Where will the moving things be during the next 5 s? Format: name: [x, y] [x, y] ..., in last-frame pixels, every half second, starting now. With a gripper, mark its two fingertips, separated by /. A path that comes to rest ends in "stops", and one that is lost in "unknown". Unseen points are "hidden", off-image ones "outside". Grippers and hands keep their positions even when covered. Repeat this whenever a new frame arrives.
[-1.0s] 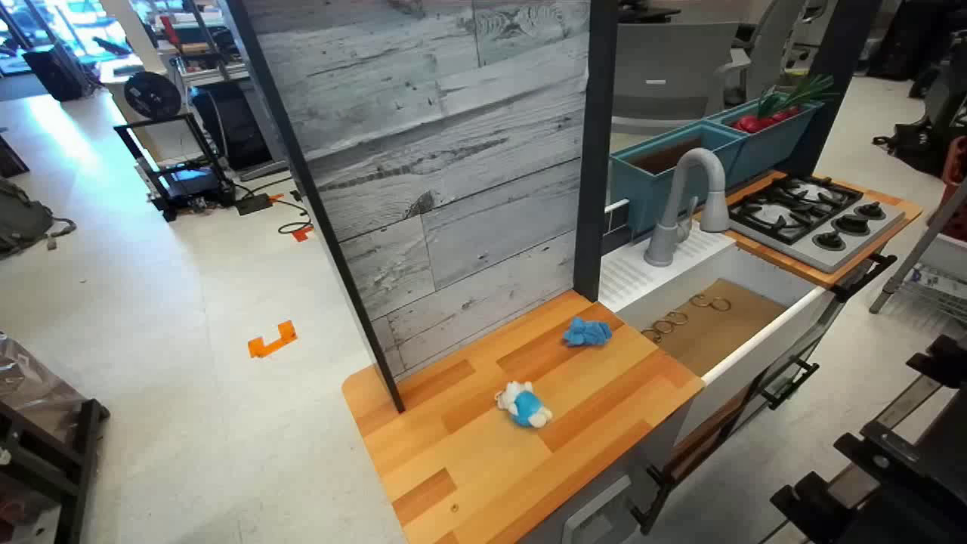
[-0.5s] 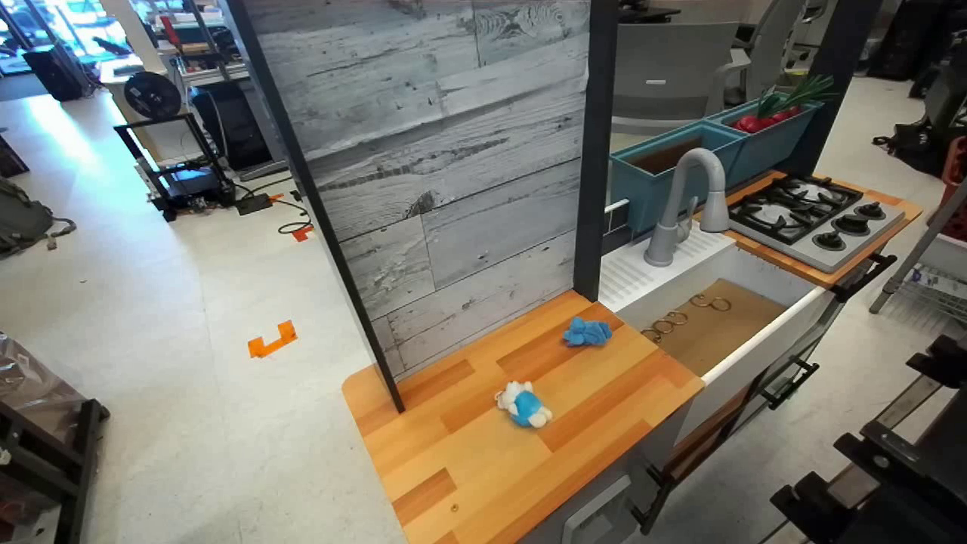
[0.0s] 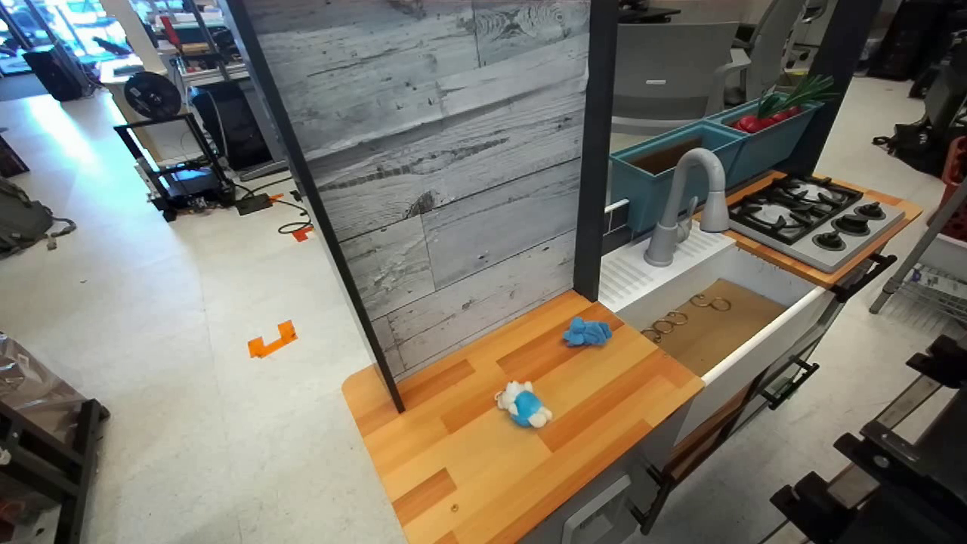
gripper: outside outside outside outside outside outside/[936, 159] [849, 169]/[806, 199] [770, 193]/[731, 219] [737, 225]/[702, 251] [718, 228]/[684, 255] [711, 231]/[681, 258]

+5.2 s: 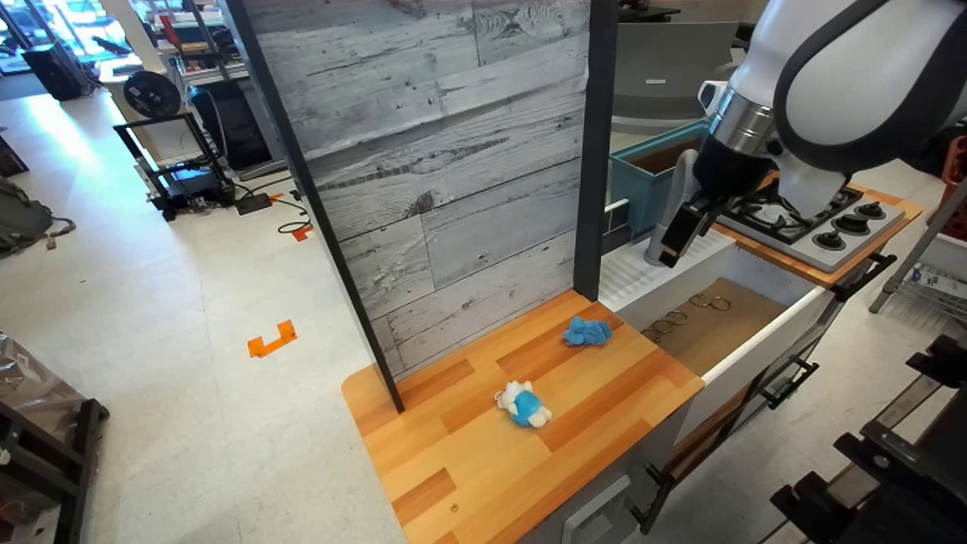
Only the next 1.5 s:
gripper: [695, 237]/[667, 265] [659, 263]/[637, 296] [683, 279]/[667, 315] [738, 276]/[724, 312]

